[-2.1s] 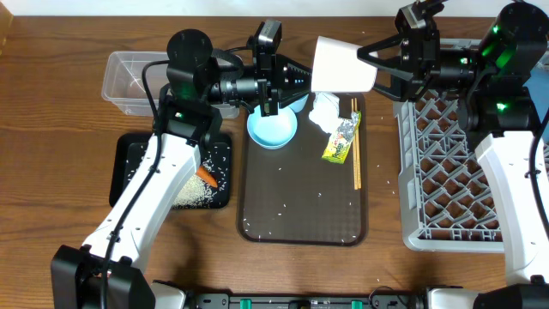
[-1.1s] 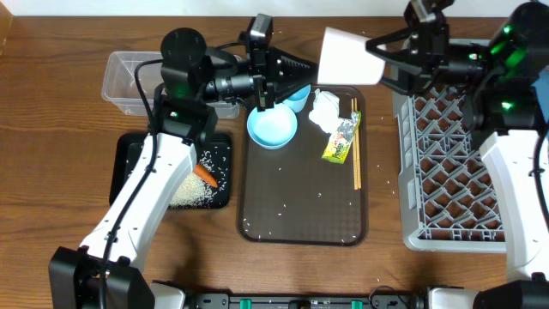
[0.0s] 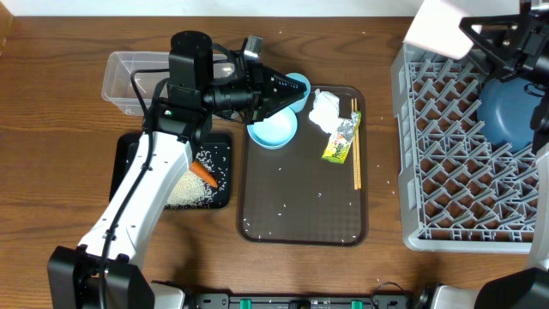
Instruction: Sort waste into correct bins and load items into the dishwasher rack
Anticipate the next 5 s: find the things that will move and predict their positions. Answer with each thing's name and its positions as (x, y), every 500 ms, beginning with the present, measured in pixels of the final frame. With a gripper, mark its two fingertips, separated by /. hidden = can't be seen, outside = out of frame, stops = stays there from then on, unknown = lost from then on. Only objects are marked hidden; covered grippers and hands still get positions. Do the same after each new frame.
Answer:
pale pink cup: (440, 27) (468, 56) (497, 84) (525, 112) (531, 139) (538, 166) (533, 181) (531, 182) (531, 182) hidden hidden
robot's left gripper: (304, 91)/(306, 87) (304, 91)/(305, 88) (303, 95)/(305, 91) (302, 96)/(305, 91) (300, 106)/(303, 101) (300, 108)/(303, 103) (300, 108)/(303, 102) (299, 108)/(303, 102) (273, 106)/(290, 95) (258, 94)/(291, 86) (261, 89)/(298, 84)
robot's right gripper: (460, 26)/(451, 35) (464, 20)/(458, 28) (467, 57)/(475, 73) (537, 105)/outside outside outside (544, 159)/outside (542, 129)/outside (449, 86)/(484, 110) (412, 89)/(449, 106) (400, 107)/(436, 123)

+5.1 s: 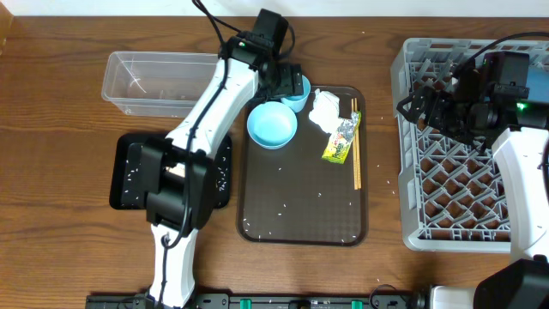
light blue cup: (294, 91) (294, 91) (297, 92) (301, 92) (306, 91) (322, 70) (340, 43) (356, 21) (362, 18) stops
robot's left gripper: (262, 93)/(298, 88) (279, 94)/(299, 92) (281, 93)/(293, 92) (286, 91)/(288, 91) (289, 90)/(290, 90) (303, 54)/(304, 53) (314, 50)/(314, 50) (324, 28)/(325, 28) (331, 17)/(331, 16) (334, 26)/(334, 25) (333, 29)/(333, 28)
robot's right gripper: (400, 107)/(436, 122) (400, 108)/(436, 123) (400, 109)/(436, 124) (399, 110)/(436, 124) (398, 113)/(434, 127) (394, 97)/(406, 115) (425, 80)/(410, 106) (415, 54)/(399, 83) (431, 27)/(409, 58) (417, 9)/(387, 41) (389, 14)/(362, 48)

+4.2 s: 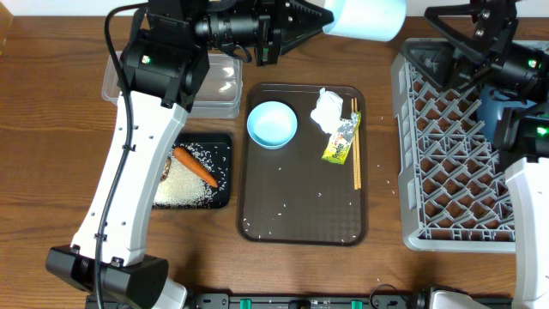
light blue cup: (365, 16) (364, 19) (364, 21) (364, 23) (365, 22) (366, 22) (366, 25) (366, 26) (366, 26) (388, 21) (426, 20)
robot's left gripper: (332, 20)/(332, 19) (334, 28)/(334, 27) (333, 29)/(333, 27) (332, 26)/(332, 25) (332, 26)/(332, 25) (332, 26)/(332, 25) (333, 30)/(333, 29) (333, 32)/(333, 31) (334, 33)/(335, 32) (334, 39)/(339, 26) (299, 62)/(309, 49)
robot's right gripper: (423, 18)/(398, 46) (394, 13)/(367, 47) (388, 15)/(362, 47) (386, 15)/(363, 44) (386, 22)/(366, 47) (382, 28)/(362, 51) (383, 27)/(363, 51) (382, 28)/(364, 50) (382, 29)/(366, 46) (399, 24)/(385, 37) (443, 23)/(433, 36)

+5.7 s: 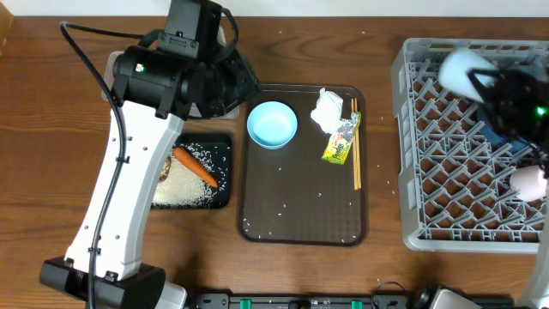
light blue cup: (467, 73) (481, 107) (494, 142) (498, 170) (493, 169) stops
robot's left gripper: (243, 94)/(260, 83) (235, 94)/(253, 83) (241, 96)/(260, 85) (241, 95)/(260, 85) (241, 100)/(261, 88) (225, 113)/(254, 98) (240, 124)/(271, 122) (243, 124)/(282, 122) (299, 131)/(337, 139) (329, 116)/(364, 128) (340, 120)/(370, 134)
robot's right gripper: (473, 77)/(478, 96) (517, 140)/(531, 162) (513, 153)/(528, 173) (498, 144)/(527, 180) (473, 127)/(501, 160) (407, 107)/(441, 123) (415, 104)/(454, 119) stops

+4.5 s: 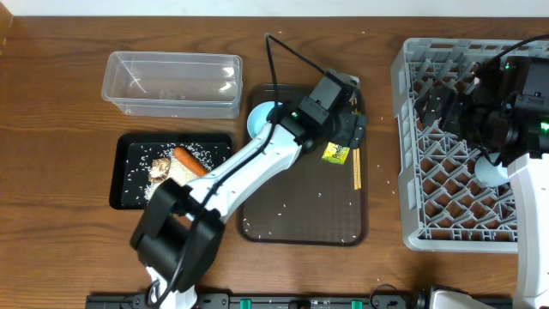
yellow-green foil wrapper: (341, 139) (341, 139) (341, 139) (342, 139) (343, 139) (348, 121) (332, 94) (224, 70) (171, 81) (164, 97) (164, 97)
robot's left gripper: (329, 116)/(364, 128) (340, 120)/(370, 134) (345, 120)/(367, 132) (352, 118)/(369, 128) (356, 124)/(361, 127) (359, 124)/(360, 124) (345, 70)/(346, 70) (210, 36)/(211, 35) (151, 64)/(152, 62) (162, 73)/(170, 34) (265, 82)/(300, 70)

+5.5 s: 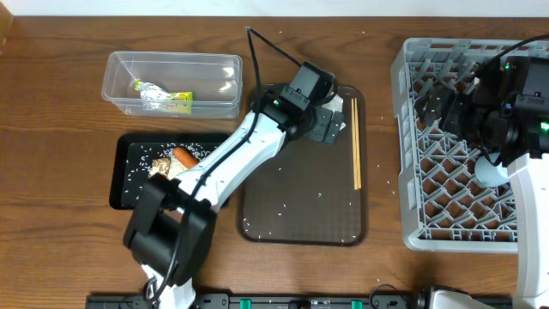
crumpled white napkin: (328, 112) hidden hidden hidden (334, 116) (333, 117) (333, 117) (334, 116) (339, 114) (340, 109) (264, 33)
robot's left gripper: (300, 111)/(337, 126) (315, 91)/(348, 111) (315, 100)/(346, 119) (322, 110)/(334, 118) (328, 112)/(329, 113) (332, 97)/(334, 98) (318, 108)/(341, 121) (318, 112)/(341, 126) (324, 115)/(336, 124) (331, 117)/(331, 117) (259, 37)/(260, 37)

